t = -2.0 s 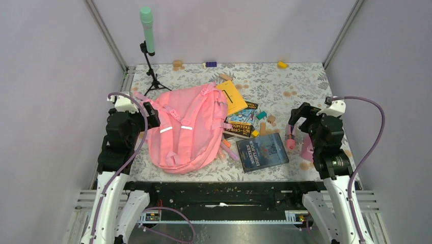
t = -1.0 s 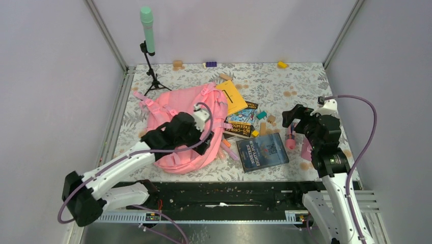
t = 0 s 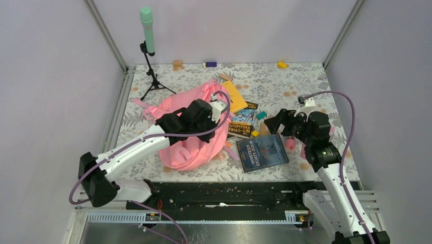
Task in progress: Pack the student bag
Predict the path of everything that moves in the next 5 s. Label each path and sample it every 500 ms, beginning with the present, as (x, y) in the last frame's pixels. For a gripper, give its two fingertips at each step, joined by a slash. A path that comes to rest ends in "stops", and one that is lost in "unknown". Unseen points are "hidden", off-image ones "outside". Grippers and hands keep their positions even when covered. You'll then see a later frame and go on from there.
pink backpack: (192, 126) (194, 123) (195, 123) (196, 122) (213, 121) (220, 117) (221, 117) (221, 117) (221, 117) (221, 116) (222, 113)
robot's left gripper: (214, 135)/(214, 135) (217, 127)/(218, 127) (217, 127)/(218, 127) (218, 126)/(219, 126) (207, 111)/(221, 126) (213, 122)/(225, 136) (222, 135)/(232, 145) (230, 150)/(230, 150) (230, 148)/(230, 148) (228, 144)/(229, 144) (226, 141)/(227, 142)
robot's right gripper: (265, 120)/(279, 119) (236, 135)/(248, 132) (214, 145)/(226, 143) (217, 139)/(221, 139) (241, 132)/(242, 132) (251, 124)/(251, 124) (249, 119)/(250, 119) (245, 120)/(258, 119) (245, 134)/(260, 135) (232, 141)/(244, 143) (232, 139)/(234, 140)

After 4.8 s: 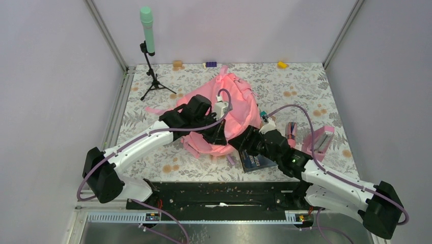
pink backpack: (220, 115) (226, 109) (224, 105) (224, 105) (224, 105) (224, 105) (224, 105) (224, 105) (225, 104) (228, 103) (228, 101)
robot's left gripper: (227, 144)/(227, 144) (211, 123)/(226, 136) (183, 139)/(202, 142) (194, 149)/(207, 149) (202, 148)/(205, 148) (193, 132)/(195, 132) (182, 123)/(190, 123) (180, 128)/(196, 128) (196, 148)/(209, 149) (197, 136)/(211, 136) (198, 135)/(208, 135)
robot's right gripper: (229, 141)/(238, 144) (244, 134)/(245, 134) (253, 126)/(255, 126) (253, 126)/(254, 126) (252, 126)/(253, 126) (252, 126)/(253, 126) (251, 126)/(253, 126) (251, 126)/(253, 127) (250, 126)/(251, 126) (249, 116)/(250, 116) (247, 102)/(248, 103)

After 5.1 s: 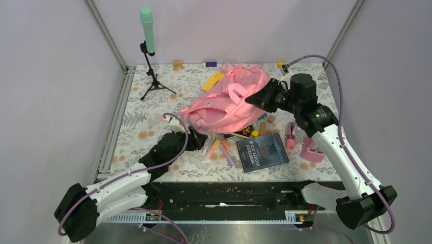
pink backpack: (228, 100) (228, 99) (229, 98) (231, 92) (236, 82) (242, 82) (237, 83) (235, 80) (234, 78) (232, 76) (220, 82)
robot's left gripper: (197, 135)/(207, 136) (195, 132)/(205, 132) (197, 127)/(205, 126) (199, 126)/(200, 126) (200, 116)/(209, 119) (191, 93)/(209, 106) (218, 94)/(230, 101) (216, 97)/(217, 97) (213, 94)/(214, 94) stops
robot's right gripper: (247, 99)/(248, 100) (246, 96)/(247, 97) (246, 94)/(247, 95) (243, 92)/(244, 93) (229, 53)/(231, 52) (233, 63)/(235, 62) (231, 67)/(232, 67) (249, 76)/(271, 72) (251, 91)/(267, 94) (245, 86)/(252, 87) (242, 66)/(242, 66)

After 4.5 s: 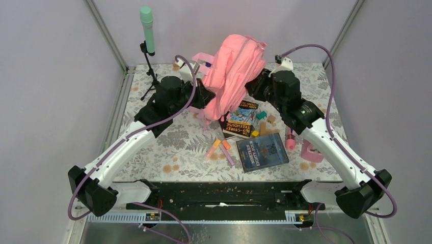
pink backpack: (232, 76) (219, 82) (206, 88) (194, 95) (181, 105) (179, 114) (184, 121) (190, 129) (192, 131) (184, 136) (183, 137)
colourful Treehouse paperback: (241, 119) (243, 119) (245, 119) (246, 118) (248, 117) (250, 116) (251, 116) (252, 116) stops
robot's left gripper: (213, 93)/(214, 94) (213, 91)/(214, 91) (208, 100)/(209, 101) (192, 114)/(205, 116) (167, 139)/(185, 137) (144, 118)/(167, 116) (160, 129)/(179, 123) (153, 131)/(169, 121) (158, 134)/(174, 126) (158, 126)/(175, 118) (150, 121)/(169, 115)
robot's right gripper: (247, 84)/(250, 85) (242, 64)/(242, 64) (219, 71)/(219, 71) (199, 82)/(199, 82) (192, 97)/(192, 97) (194, 119)/(194, 119) (197, 136)/(198, 134) (218, 117)/(235, 108) (221, 135)/(233, 133) (206, 154)/(212, 152) (213, 144)/(223, 132)

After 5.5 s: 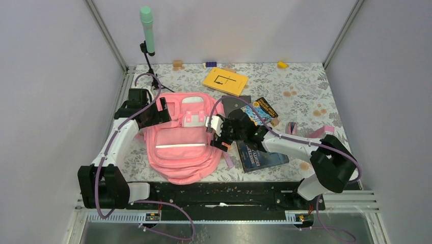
robot's left gripper: (152, 124)/(170, 119) (153, 123)/(171, 118) (153, 123)/(172, 118) (154, 123)/(173, 118) (157, 134)/(175, 128) (154, 141)/(171, 134) (153, 142)/(172, 136) (162, 143)/(164, 142) (161, 136)/(162, 136) (161, 133)/(162, 133) (161, 133)/(161, 132)
robot's right gripper: (213, 144)/(216, 128) (208, 142)/(208, 126) (209, 149)/(208, 134) (208, 150)/(207, 141) (209, 150)/(209, 149) (210, 158)/(210, 158) (208, 142)/(211, 139) (209, 142)/(215, 141) (207, 139)/(213, 139) (205, 138)/(209, 140) (206, 135)/(209, 137)

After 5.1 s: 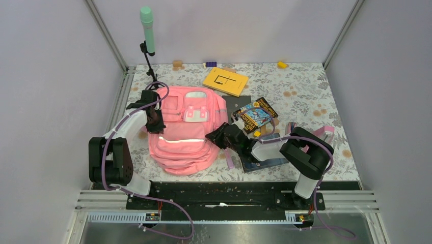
robot's right gripper: (207, 135)/(209, 137) (207, 136)/(208, 137) (206, 138)/(207, 138) (206, 138)/(207, 139) (206, 138)/(206, 138) (212, 137)/(212, 137) (214, 125)/(214, 125) (210, 137)/(210, 137) (209, 139)/(209, 139) (204, 146)/(204, 146) (219, 133)/(223, 133)

